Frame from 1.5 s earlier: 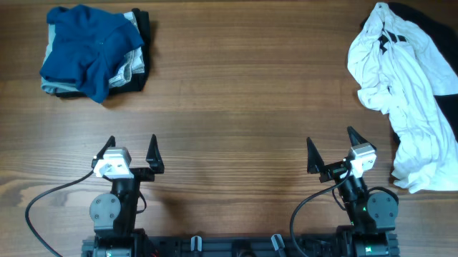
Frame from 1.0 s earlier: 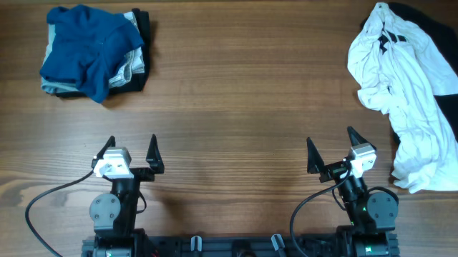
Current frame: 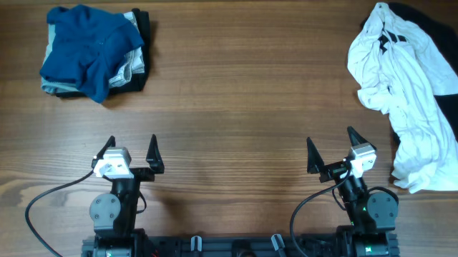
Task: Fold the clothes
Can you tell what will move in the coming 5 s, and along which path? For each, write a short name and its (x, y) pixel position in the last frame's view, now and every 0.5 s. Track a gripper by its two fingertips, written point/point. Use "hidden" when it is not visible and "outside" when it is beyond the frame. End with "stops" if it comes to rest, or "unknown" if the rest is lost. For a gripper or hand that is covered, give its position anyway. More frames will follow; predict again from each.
robot's left gripper: (115, 137)/(153, 136) (115, 137)/(153, 136) (115, 137)/(153, 136) (114, 135)/(153, 135) (112, 134)/(150, 132) (104, 105)/(144, 101) (113, 79)/(151, 73) (125, 88)/(159, 81) stops
robot's right gripper: (311, 136)/(347, 128) (312, 134)/(349, 126) (313, 134)/(350, 125) (314, 133)/(351, 124) (318, 130)/(357, 122) (325, 107)/(366, 100) (307, 60)/(344, 56) (325, 59)/(359, 61) (345, 82)/(370, 89) (352, 91)/(369, 98) (366, 103)/(366, 103)

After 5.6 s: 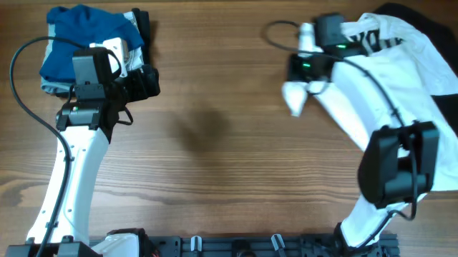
white Puma T-shirt: (395, 99) (314, 116) (289, 129) (284, 130) (281, 130) (278, 131) (275, 124) (272, 113) (269, 109) (265, 109) (265, 109)
robot's left gripper: (123, 78)/(156, 72) (99, 83)/(132, 72) (104, 98)/(138, 87) (160, 140)/(186, 139) (174, 149)/(175, 149) (161, 134)/(161, 134) (143, 136)/(143, 136) (143, 131)/(143, 131) (143, 130)/(143, 130) (143, 127)/(143, 127) (143, 125)/(143, 125)
robot's right gripper: (282, 72)/(282, 72) (182, 108)/(184, 107) (234, 77)/(269, 72) (299, 70)/(337, 76) (308, 85)/(347, 94) (305, 75)/(337, 83) (298, 99)/(315, 104) (303, 60)/(304, 61) (297, 8)/(320, 12) (310, 56)/(349, 67) (300, 145)/(333, 159)

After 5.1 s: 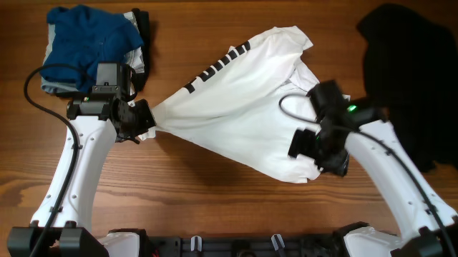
white Puma T-shirt: (265, 109) (265, 109) (260, 108) (258, 105) (258, 104) (258, 104) (258, 98) (259, 86) (246, 107) (229, 136) (211, 167)
robot's left gripper: (143, 125)/(143, 125) (143, 125)/(143, 125) (143, 125)/(143, 125) (143, 125)/(143, 125) (143, 124)/(143, 124) (143, 124)/(143, 124) (143, 124)/(143, 124) (124, 84)/(124, 84) (59, 48)/(59, 48) (7, 80)/(7, 80) outside
robot's right gripper: (296, 158)/(327, 172) (297, 177)/(312, 186) (322, 171)/(322, 171) (312, 153)/(317, 155) (300, 131)/(323, 138) (304, 145)/(321, 152) (312, 156)/(312, 156) (375, 86)/(376, 86) (450, 67)/(450, 67) outside outside

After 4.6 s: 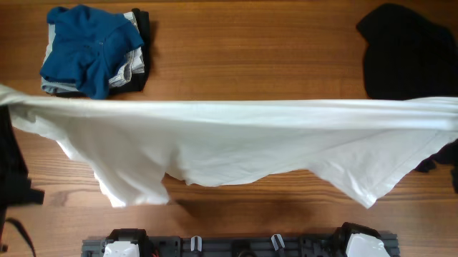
white Puma T-shirt: (225, 141) (208, 173) (233, 161) (239, 137) (246, 113) (250, 104) (248, 116) stops
robot's left gripper: (0, 93)/(1, 93) outside (27, 89)/(27, 89) (119, 26)/(119, 26) (171, 5)/(171, 5) (169, 26)/(169, 26) (164, 68)/(164, 68) (164, 87)/(165, 87) (148, 94)/(178, 92) (133, 74)/(172, 68) (142, 105)/(185, 92)
robot's right gripper: outside outside outside (381, 51)/(381, 51) (349, 33)/(349, 33) (349, 45)/(349, 45) (356, 71)/(356, 71) (352, 87)/(353, 87) (347, 88)/(359, 93) (372, 60)/(386, 66) (387, 108)/(400, 118)

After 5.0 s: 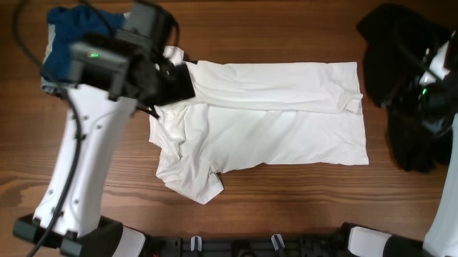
white Puma T-shirt: (248, 119) (248, 119) (248, 119) (248, 118) (252, 112) (252, 112) (252, 112) (252, 111) (251, 110) (250, 106) (250, 95)
robot's left gripper: (142, 105)/(185, 92) (177, 191)/(206, 176) (188, 208)/(214, 197) (200, 194)/(200, 194) (185, 167)/(185, 167) (184, 166)/(184, 165) (183, 165)/(183, 165) (182, 163)/(182, 163) (177, 164)/(178, 164) (174, 137)/(174, 137) (179, 86)/(179, 86)
robot's right gripper: (387, 108)/(400, 118) (370, 137)/(382, 147) (367, 132)/(380, 141) (366, 132)/(378, 141) (350, 154)/(363, 164) (344, 146)/(360, 161) (361, 150)/(375, 165) (358, 161)/(366, 170) (358, 166)/(358, 167) (374, 143)/(374, 144) (366, 109)/(366, 109)

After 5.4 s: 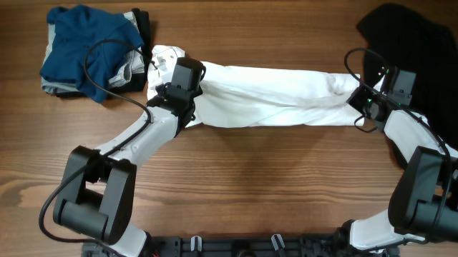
white Puma T-shirt: (249, 94) (248, 93) (248, 94) (250, 95) (245, 95) (228, 96) (227, 96) (226, 96) (226, 96) (224, 98) (222, 103)
robot's left gripper: (177, 77)/(178, 77) (156, 81)/(187, 68) (151, 99)/(182, 87) (148, 105)/(180, 93) (125, 106)/(157, 87) (126, 106)/(158, 88) (127, 107)/(159, 89) (160, 96)/(191, 94) (158, 90)/(186, 93) (176, 94)/(177, 94) (169, 92)/(169, 92)
robot's right gripper: (356, 97)/(356, 97) (337, 86)/(362, 104) (336, 102)/(362, 109) (348, 106)/(348, 106) (343, 77)/(344, 77) (276, 90)/(276, 90) (242, 92)/(272, 88) (251, 87)/(281, 84) (254, 88)/(285, 85) (270, 84)/(278, 83) (277, 93)/(277, 93)

